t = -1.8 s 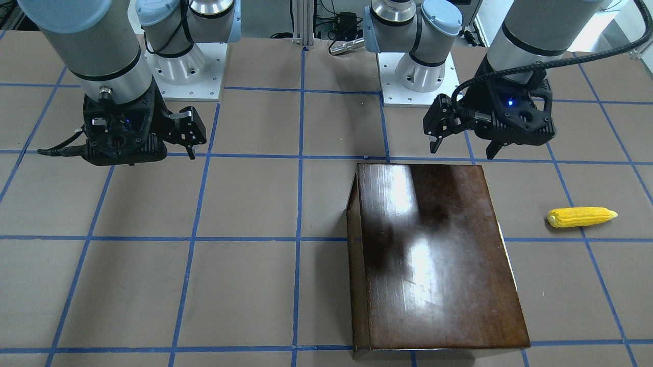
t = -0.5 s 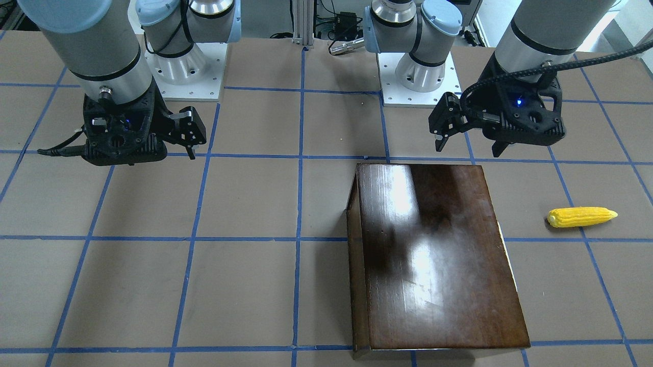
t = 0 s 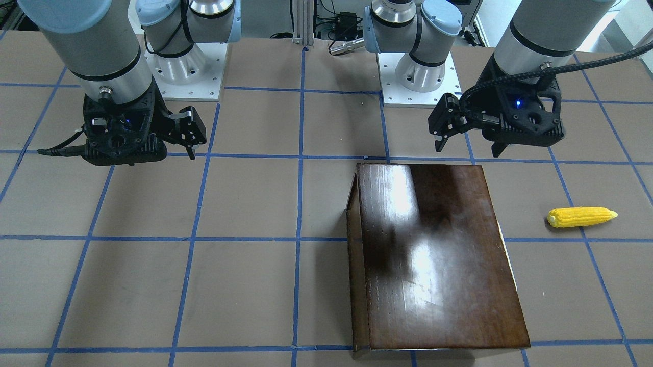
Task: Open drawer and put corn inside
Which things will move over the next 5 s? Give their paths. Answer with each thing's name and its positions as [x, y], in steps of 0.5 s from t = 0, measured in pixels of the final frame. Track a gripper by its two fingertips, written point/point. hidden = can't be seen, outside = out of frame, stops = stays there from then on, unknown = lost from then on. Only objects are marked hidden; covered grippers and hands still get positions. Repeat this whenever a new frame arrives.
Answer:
robot's left gripper: [490, 154]/[438, 149] [508, 155]/[457, 148] [552, 191]/[506, 184] [552, 245]/[513, 237] [547, 259]/[513, 253] [536, 261]/[504, 256] [529, 263]/[498, 258] [525, 265]/[495, 260] [523, 265]/[494, 260] [528, 265]/[498, 261] [536, 265]/[505, 261]

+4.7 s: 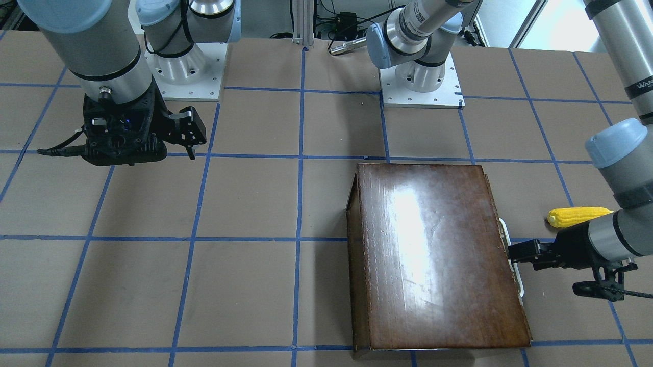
wooden drawer: [458, 256] [469, 256] [479, 257] [485, 257] [491, 257] [499, 257] [507, 257] stops
robot's left gripper: [531, 265]/[500, 261] [540, 265]/[509, 261] [552, 264]/[521, 261] [562, 264]/[531, 260] [568, 264]/[537, 261] [578, 261]/[547, 259] [585, 262]/[554, 260] [589, 262]/[559, 260] [596, 258]/[565, 256] [617, 238]/[579, 230] [631, 211]/[591, 198]

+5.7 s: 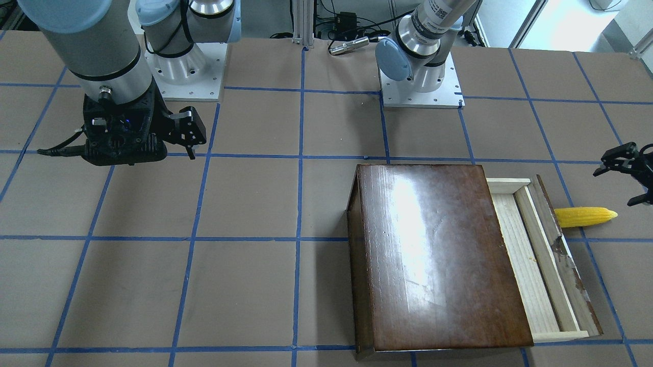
yellow corn cob: [581, 217] [581, 217] [581, 217] [581, 217] [581, 217] [582, 218] [583, 219] [584, 220] [605, 220] [619, 220] [614, 220]
robot's left gripper: [626, 202]/[594, 175] [618, 214]/[591, 184] [602, 222]/[581, 192] [590, 226]/[574, 195] [583, 229]/[570, 198] [578, 229]/[566, 201] [573, 227]/[567, 213] [581, 231]/[574, 217] [610, 229]/[601, 220] [625, 228]/[613, 221] [618, 230]/[605, 225]

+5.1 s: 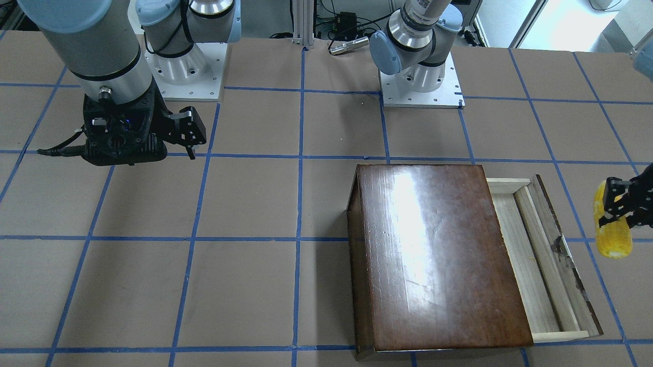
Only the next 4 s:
yellow corn cob: [612, 220] [578, 233] [553, 244] [544, 253] [535, 262] stops
robot's left gripper: [611, 233]/[597, 228] [573, 246]/[561, 245] [552, 254]/[540, 255] [543, 255]/[530, 255] [561, 251]/[522, 250] [559, 235]/[515, 233] [498, 193]/[448, 189] [469, 142]/[420, 135] [479, 142]/[429, 137]

